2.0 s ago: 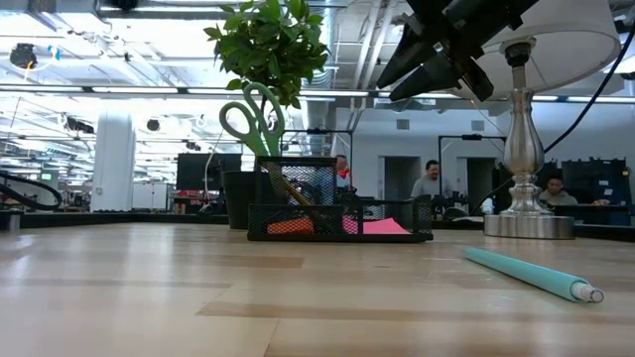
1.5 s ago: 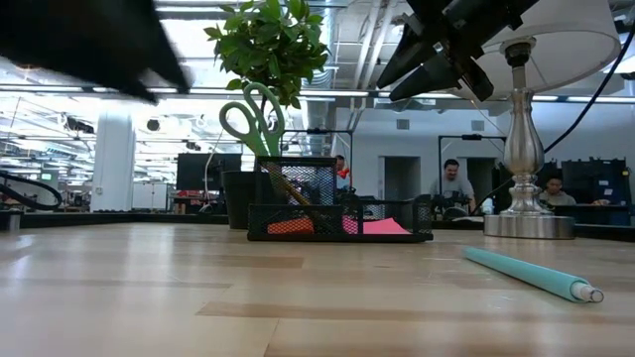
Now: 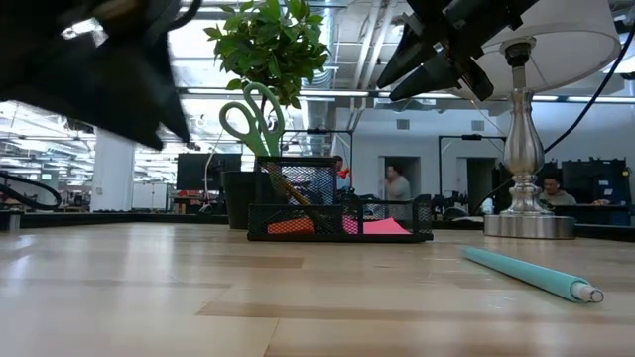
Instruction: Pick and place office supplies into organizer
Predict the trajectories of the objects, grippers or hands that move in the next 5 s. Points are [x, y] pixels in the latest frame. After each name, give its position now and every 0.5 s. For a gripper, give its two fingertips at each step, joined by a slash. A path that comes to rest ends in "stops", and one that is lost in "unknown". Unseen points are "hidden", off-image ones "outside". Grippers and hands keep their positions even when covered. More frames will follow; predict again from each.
robot's left gripper: [162, 142]/[182, 136] [251, 108]/[268, 99] [296, 92]/[312, 84] outside outside outside outside outside outside outside outside
robot's right gripper: [378, 87]/[389, 97] [378, 87]/[389, 98] [378, 87]/[389, 97] [378, 87]/[389, 97] [378, 87]/[389, 97] [378, 87]/[389, 97] [368, 74]/[377, 87] outside [515, 132]/[512, 162] [571, 67]/[588, 113] [592, 101]/[608, 127]

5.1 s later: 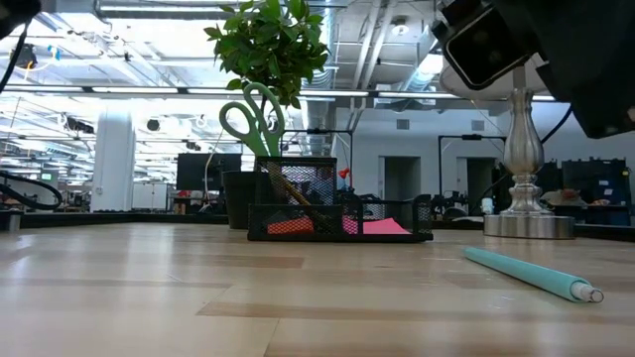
robot's left gripper: outside outside [93, 19]/outside [10, 22]/outside stops
robot's right gripper: [586, 93]/[602, 120] [543, 51]/[561, 82] [518, 118]/[542, 138] [558, 121]/[599, 134] [588, 121]/[633, 132] [503, 199]/[538, 207] [547, 184]/[595, 189] [580, 205]/outside [593, 279]/outside [578, 279]/[633, 285] [573, 299]/[629, 306]

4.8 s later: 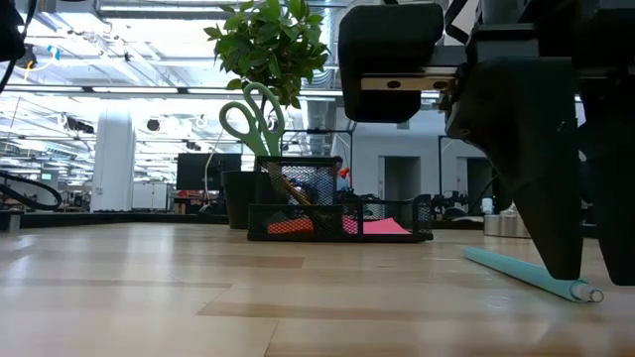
teal pen: [531, 274] [521, 273] [513, 273] [512, 273] [510, 273] [513, 273] [514, 271] [509, 265] [498, 260] [447, 213] [417, 140]
robot's right gripper: [578, 280]/[633, 286] [572, 301]/[627, 308] [521, 291]/[568, 299] [526, 292]/[574, 299] [525, 291]/[573, 298] [538, 293]/[575, 298] [557, 296]/[581, 299] [568, 325]/[579, 326] [537, 316]/[538, 316] [493, 282]/[493, 282] [452, 120]/[453, 120]

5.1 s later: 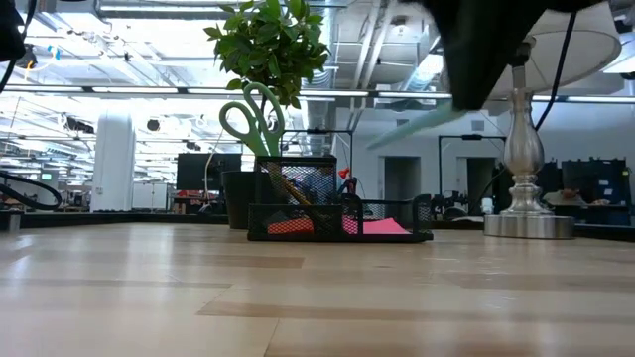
teal pen: [417, 125] [369, 51] [336, 62] [335, 82] [353, 104] [359, 116] [357, 114] [348, 109] [340, 109] [328, 119] [313, 126]
robot's right gripper: [464, 110]/[465, 110] [436, 28]/[437, 28] [387, 46]/[387, 46] [379, 63]/[379, 63] [401, 80]/[401, 80] [404, 79]/[404, 79] [400, 69]/[400, 69] [382, 58]/[382, 58] [361, 57]/[361, 57] [338, 65]/[338, 65] [325, 68]/[325, 68]

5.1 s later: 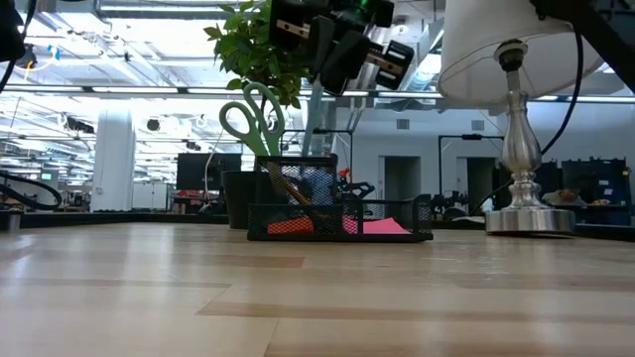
teal pen: [311, 126] [320, 121] [319, 130] [308, 124] [297, 145] [294, 193] stops
robot's left gripper: [11, 22]/outside [11, 22]/outside [11, 22]/outside [11, 22]/outside [11, 22]/outside [11, 22]/outside [11, 22]/outside [12, 27]/outside [52, 29]/[39, 9] [102, 30]/[96, 13] [122, 44]/[119, 30]
robot's right gripper: [319, 72]/[320, 72] [326, 63]/[329, 64] [325, 72]/[328, 73] [324, 65]/[327, 66] [312, 68]/[315, 69] [307, 64]/[323, 71] [328, 45]/[348, 62] outside outside outside outside

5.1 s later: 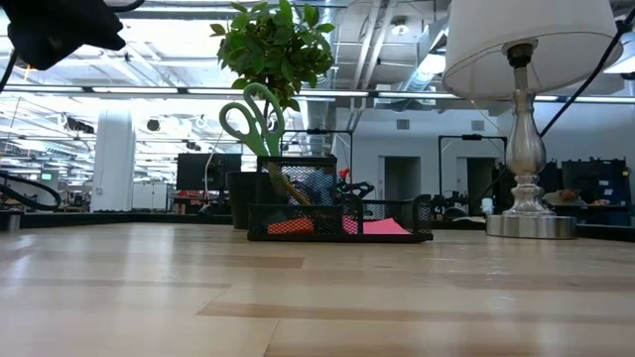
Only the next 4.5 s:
robot's left gripper: [124, 46]/[122, 33] [125, 52]/[123, 39] [120, 57]/[117, 45] [120, 57]/[118, 44] [123, 56]/[122, 43] [120, 59]/[118, 47] [124, 58]/[123, 46] [125, 58]/[125, 45] [131, 55]/[132, 42] [132, 55]/[133, 41]

